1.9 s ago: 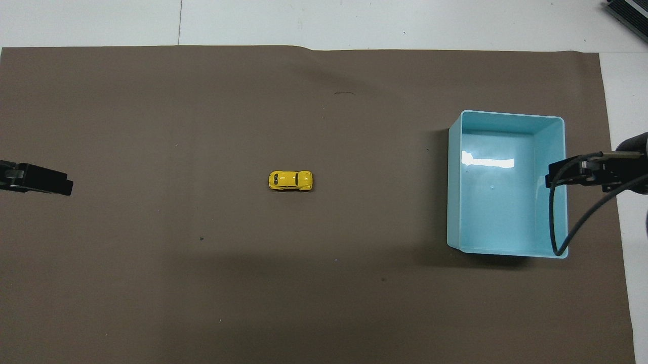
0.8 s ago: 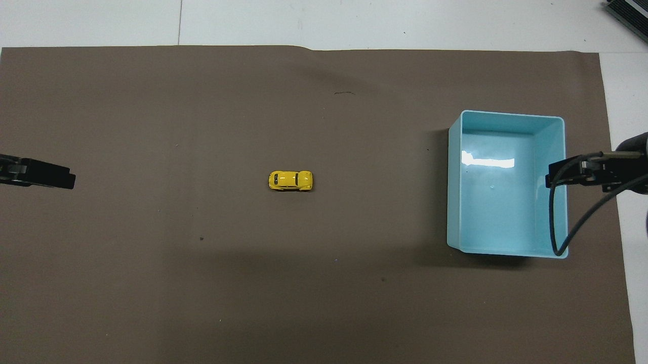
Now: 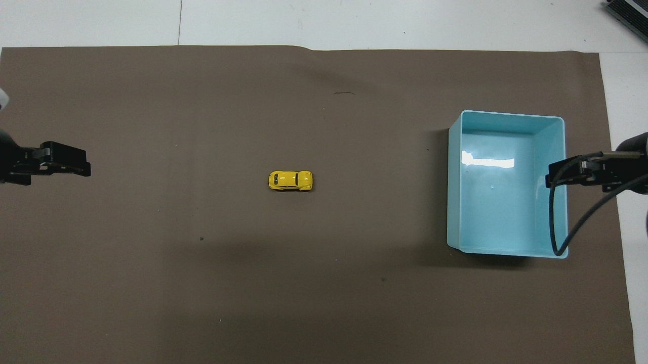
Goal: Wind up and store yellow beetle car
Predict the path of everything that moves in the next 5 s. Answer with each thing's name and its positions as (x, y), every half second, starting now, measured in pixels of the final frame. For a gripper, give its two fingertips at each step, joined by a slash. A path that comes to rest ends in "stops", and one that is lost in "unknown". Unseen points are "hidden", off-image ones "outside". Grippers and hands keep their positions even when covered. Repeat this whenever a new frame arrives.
robot's left gripper: (83, 169)/(26, 178) (107, 165)/(60, 195) (130, 142)/(107, 188) (144, 129)/(136, 177) (151, 118)/(152, 166) (171, 116)/(175, 162) (225, 129)/(229, 170) (262, 144)/(267, 182) (285, 161)/(290, 196) (284, 164)/(289, 195) (286, 172)/(288, 188)

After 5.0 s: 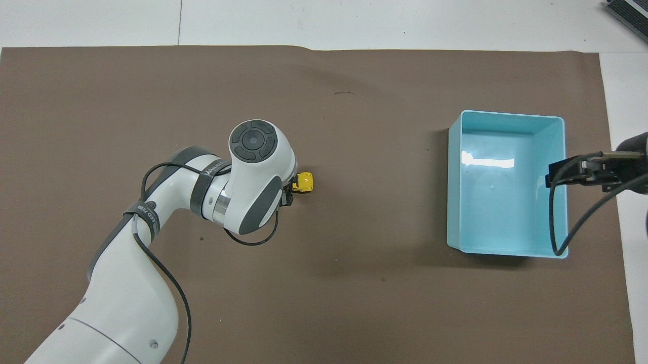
yellow beetle toy car: (292, 182) (270, 181) (248, 179) (255, 179) (320, 179) (387, 178) (419, 178) stops
robot's left gripper: (286, 172)/(288, 188) (267, 171)/(267, 187) (238, 167)/(238, 183) (230, 159)/(230, 186) (225, 143)/(224, 179) (223, 142)/(223, 178) (201, 122)/(203, 160) (183, 116)/(182, 157) (153, 117)/(139, 159) (134, 126)/(108, 163) (106, 143)/(61, 165)

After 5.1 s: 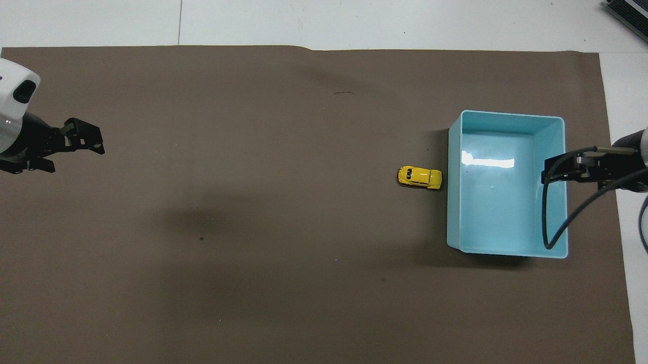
robot's left gripper: (97, 148)/(50, 165) (83, 156)/(32, 160) (71, 159)/(15, 162) (59, 167)/outside (65, 170)/(7, 172) (67, 172)/(9, 175) (61, 171)/(3, 175) (70, 177)/(12, 180) (84, 179)/(27, 180) stops
robot's right gripper: (599, 185)/(546, 178) (558, 182)/(509, 166) (508, 190)/(468, 160) (471, 191)/(445, 152) (453, 190)/(438, 147) (437, 188)/(430, 147) (423, 186)/(421, 149) (416, 192)/(414, 158) (419, 198)/(417, 165) (413, 192)/(412, 174) (414, 185)/(412, 166)

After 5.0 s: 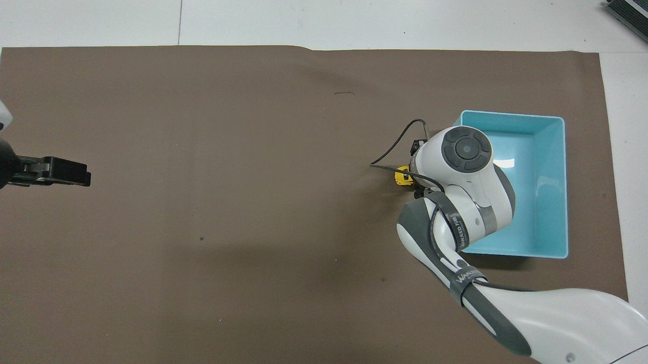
yellow beetle toy car: (417, 177) (414, 169) (422, 169) (440, 166) (475, 163) (509, 163) (533, 170) (523, 181) (511, 188) (499, 194) (494, 196)
robot's right gripper: (414, 185)/(412, 166) (410, 177)/(407, 157) (421, 178)/(415, 157) (437, 177)/(425, 157) (480, 169)/(464, 152) (512, 170)/(491, 158) (541, 176)/(518, 171) (530, 186)/(508, 182) (517, 193)/(497, 190) (506, 198)/(487, 196) (499, 200)/(481, 197)

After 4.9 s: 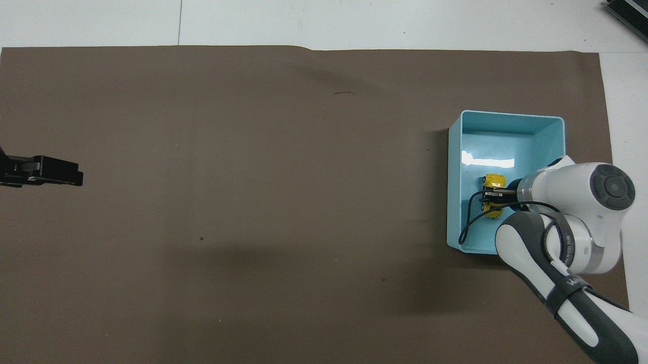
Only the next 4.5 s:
robot's right gripper: (499, 200)/(481, 197) (499, 200)/(480, 198) (513, 194)/(478, 189) (534, 189)/(495, 184) (559, 191)/(514, 183) (587, 186)/(536, 178) (609, 187)/(554, 181) stops

